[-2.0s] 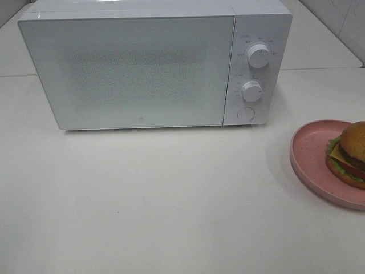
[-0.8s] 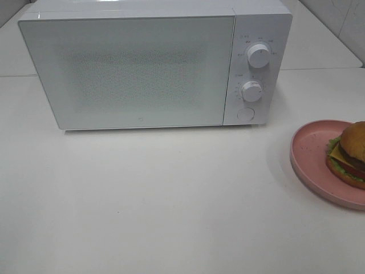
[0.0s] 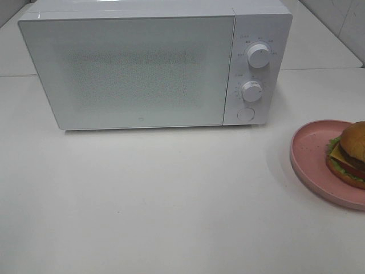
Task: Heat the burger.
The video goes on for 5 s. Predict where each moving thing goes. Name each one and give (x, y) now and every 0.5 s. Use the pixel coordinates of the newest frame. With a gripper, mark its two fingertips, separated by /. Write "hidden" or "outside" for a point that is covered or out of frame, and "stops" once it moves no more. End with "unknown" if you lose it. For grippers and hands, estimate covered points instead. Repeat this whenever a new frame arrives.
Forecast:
right gripper: outside outside outside outside outside outside outside (227, 125)/(229, 122) (224, 121)/(226, 123) (225, 119)/(226, 122) (239, 116)/(240, 120)

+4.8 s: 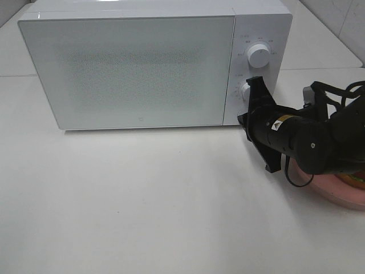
white microwave door: (130, 73) (130, 73) (130, 73) (128, 77) (118, 98) (107, 118) (91, 129) (78, 139) stops
right gripper: (238, 117)/(240, 120) (240, 116)/(241, 119) (241, 114)/(242, 118) (242, 113)/(243, 116) (242, 113)/(243, 116) (241, 113)/(242, 116) (235, 117)/(237, 119) (232, 126)/(234, 127) (240, 152)/(245, 150) (252, 167)/(261, 165) (261, 176)/(276, 169)

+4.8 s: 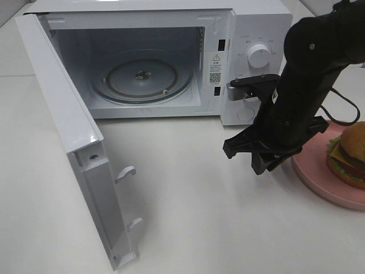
pink plate: (345, 165) (345, 165) (345, 165) (345, 165) (346, 164) (349, 159) (347, 158) (324, 165) (300, 172) (235, 162) (205, 160)
burger: (358, 155) (358, 155) (358, 155) (358, 155) (357, 154) (357, 148) (354, 147) (333, 147) (312, 148) (241, 130) (201, 127)
right gripper: (258, 174)/(270, 170) (265, 178)/(284, 169) (271, 183)/(299, 167) (277, 187)/(314, 166) (289, 181)/(315, 168) (301, 177)/(310, 169) (302, 177)/(310, 168) (284, 186)/(291, 177) (267, 196)/(272, 186) (249, 210)/(250, 194) (249, 208)/(244, 186)

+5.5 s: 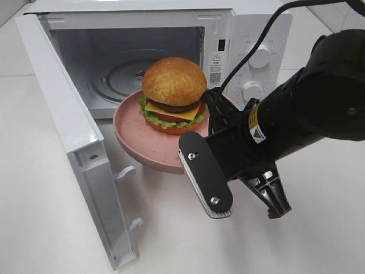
pink plate: (177, 130) (156, 126) (138, 109) (137, 94) (146, 82) (151, 85) stops
burger: (173, 96) (157, 95) (141, 80) (143, 69) (158, 59) (161, 62) stops
right gripper: (226, 170)/(220, 152) (203, 162)/(197, 146) (177, 141)/(172, 126) (163, 126)/(160, 112) (157, 113)/(156, 101) (155, 114)/(156, 102) (150, 112)/(167, 95) (150, 112)/(183, 90) (173, 126)/(209, 105) (208, 135)/(249, 117) (293, 130)/(333, 119)

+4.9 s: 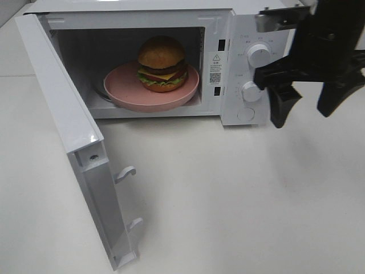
white microwave door: (78, 139) (78, 139) (78, 139) (78, 139) (78, 139) (78, 139) (78, 139) (78, 139) (78, 139) (78, 139) (92, 128)
right gripper: (278, 127)/(325, 116) (352, 143)/(364, 132) outside outside outside outside outside outside outside outside outside

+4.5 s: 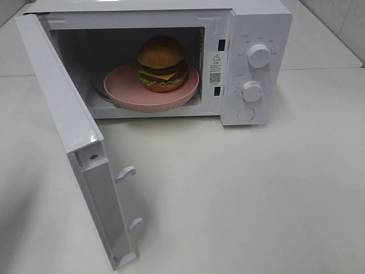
white microwave door: (78, 139) (92, 128) (107, 117) (125, 97) (130, 75) stops
left gripper: outside outside outside (79, 78)/(80, 83) (107, 70)/(108, 75) (135, 70)/(137, 74) (168, 69)/(171, 73) (188, 71)/(191, 74) (166, 95)/(169, 97) (117, 113)/(123, 112) outside

